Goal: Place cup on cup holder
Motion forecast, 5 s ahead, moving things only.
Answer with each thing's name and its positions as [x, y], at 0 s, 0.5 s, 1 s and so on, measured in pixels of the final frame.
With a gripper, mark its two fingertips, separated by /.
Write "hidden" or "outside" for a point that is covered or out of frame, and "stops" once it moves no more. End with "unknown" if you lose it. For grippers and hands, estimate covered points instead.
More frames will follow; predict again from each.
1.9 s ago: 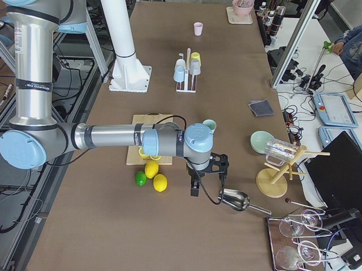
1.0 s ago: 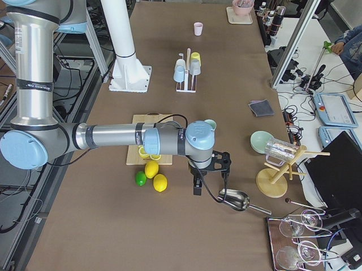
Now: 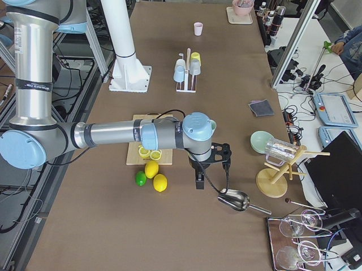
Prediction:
robot's left gripper: outside/[197, 1] outside/[197, 1] outside/[197, 1] outside/[197, 1] outside/[202, 1] outside/[210, 4] [212, 6]/[211, 12] [212, 15]/[210, 22] [211, 22]/[208, 27] [210, 27]/[206, 32] [208, 30]/[204, 35]
robot's right gripper: [201, 166]/[201, 186] [201, 165]/[200, 186] [206, 159]/[206, 179] [210, 143]/[213, 161] [215, 128]/[221, 143] [214, 124]/[223, 136] [223, 115]/[233, 126] [217, 116]/[228, 124] [208, 120]/[219, 127] [204, 123]/[216, 130] [201, 127]/[213, 134]

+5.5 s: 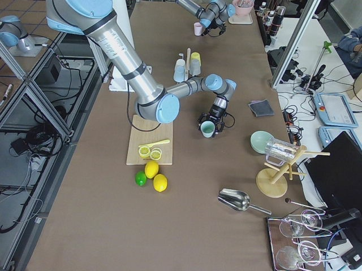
mint green cup: [208, 129] [209, 130] [209, 132] [211, 136] [214, 139] [218, 131] [217, 125] [217, 119] [218, 110] hidden hidden
pink cup: [198, 29] [198, 29] [198, 29] [198, 29] [198, 29] [198, 28] [201, 23] [205, 18] [212, 13] [218, 17] [224, 20]
robot's left gripper: [205, 31]/[201, 36] [204, 31]/[200, 36] [203, 30]/[199, 35] [202, 30]/[198, 35] [201, 30]/[197, 35] [199, 31]/[196, 34] [199, 28]/[196, 31] [207, 20]/[203, 23] [214, 16]/[210, 18] [222, 17]/[217, 20] [231, 22]/[225, 26]
robot's right gripper: [199, 131]/[212, 137] [198, 132]/[210, 139] [201, 134]/[211, 138] [206, 142]/[217, 148] [210, 138]/[220, 145] [213, 128]/[224, 134] [213, 121]/[224, 127] [212, 114]/[223, 118] [212, 101]/[223, 104] [213, 88]/[225, 90] [217, 77]/[229, 80]

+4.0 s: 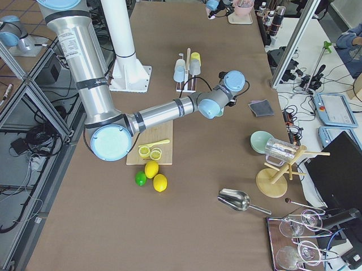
mint green cup: [218, 110] hidden hidden hidden hidden hidden hidden hidden [196, 68] stops
pink cup: [212, 13] [217, 16] [223, 20] [225, 24] [215, 30] [207, 33] [200, 34] [188, 37] [182, 41] [180, 44] [182, 46]
robot's left gripper: [213, 16]/[209, 19] [221, 17]/[216, 20] [230, 21]/[225, 25] [230, 31]/[225, 34] [223, 34]/[217, 35] [215, 35]/[207, 35] [208, 34]/[200, 34] [190, 38]/[182, 37] [186, 40]/[177, 40] [187, 44]/[179, 44] [190, 44]/[182, 45]
robot's right gripper: [212, 102]/[223, 105] [213, 89]/[225, 91] [217, 78]/[229, 81] [225, 69]/[236, 74] [229, 60]/[238, 67] [213, 49]/[222, 55] [207, 45]/[216, 51] [203, 48]/[211, 53] [199, 52]/[207, 57] [198, 55]/[207, 60] [198, 57]/[206, 61]

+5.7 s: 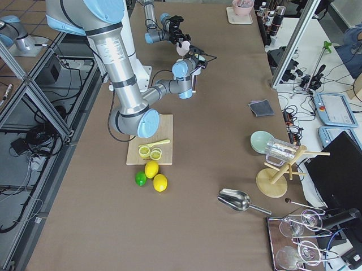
pink cup: [183, 48] [182, 52] [180, 56] [179, 59] stops
robot's left gripper: [190, 46]/[182, 48] [189, 49]/[181, 50] [189, 50]/[180, 51] [188, 48]/[177, 50] [195, 43]/[183, 45] [216, 33]/[204, 37] [230, 31]/[221, 34] [233, 27]/[226, 31] [216, 22]/[211, 26] [207, 17]/[204, 23] [206, 7]/[205, 13]
robot's right gripper: [197, 57]/[205, 61] [197, 57]/[205, 62] [194, 60]/[206, 67] [195, 60]/[206, 67] [196, 60]/[207, 68] [200, 61]/[211, 69] [203, 64]/[214, 73] [209, 74]/[219, 85] [215, 86]/[222, 98] [214, 88]/[221, 100] [212, 91]/[216, 102]

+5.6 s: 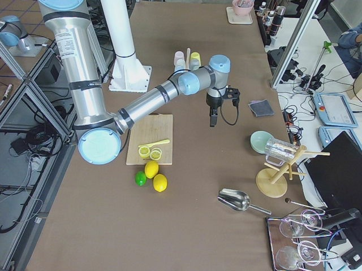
robot's right gripper: [212, 113]/[212, 126] [202, 141]/[201, 157] [184, 179]/[185, 199] [176, 191]/[176, 213] [178, 193]/[177, 215] [181, 198]/[180, 220] [186, 195]/[183, 217] [190, 189]/[186, 210] stops

